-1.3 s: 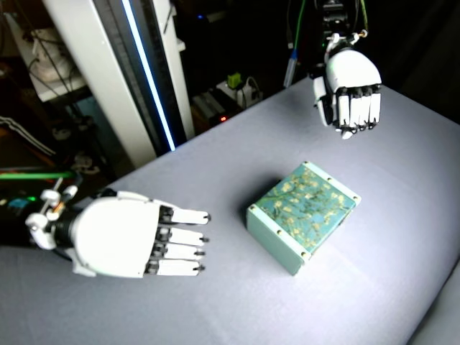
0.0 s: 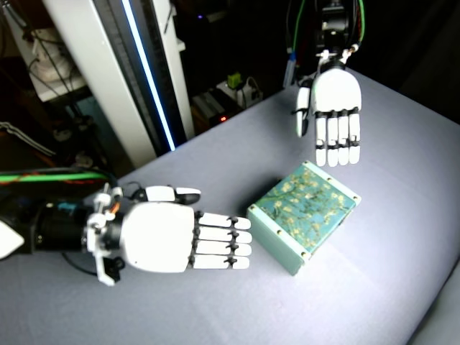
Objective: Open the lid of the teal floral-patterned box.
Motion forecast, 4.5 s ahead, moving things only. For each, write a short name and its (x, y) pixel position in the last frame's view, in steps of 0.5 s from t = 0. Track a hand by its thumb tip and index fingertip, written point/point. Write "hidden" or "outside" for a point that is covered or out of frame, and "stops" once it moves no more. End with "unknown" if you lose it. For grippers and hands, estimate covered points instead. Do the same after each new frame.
teal floral-patterned box: (303, 215) (303, 215) (303, 215) (307, 213) (309, 211) (311, 211) (314, 212) (318, 213) (321, 216) (323, 217)
left robot hand: (200, 194)/(250, 224) (204, 190)/(257, 224) (206, 189)/(258, 225) (213, 179)/(268, 220) (219, 170)/(278, 214) (232, 172)/(294, 222) (247, 182)/(312, 236) (260, 195)/(325, 252) (261, 207)/(325, 266) (260, 214)/(322, 275)
right robot hand: (300, 137)/(321, 165) (298, 141)/(320, 170) (301, 142)/(321, 172) (309, 138)/(334, 165) (316, 133)/(349, 158) (323, 137)/(365, 160) (333, 146)/(383, 170) (344, 153)/(396, 178) (358, 148)/(414, 169) (369, 142)/(429, 159)

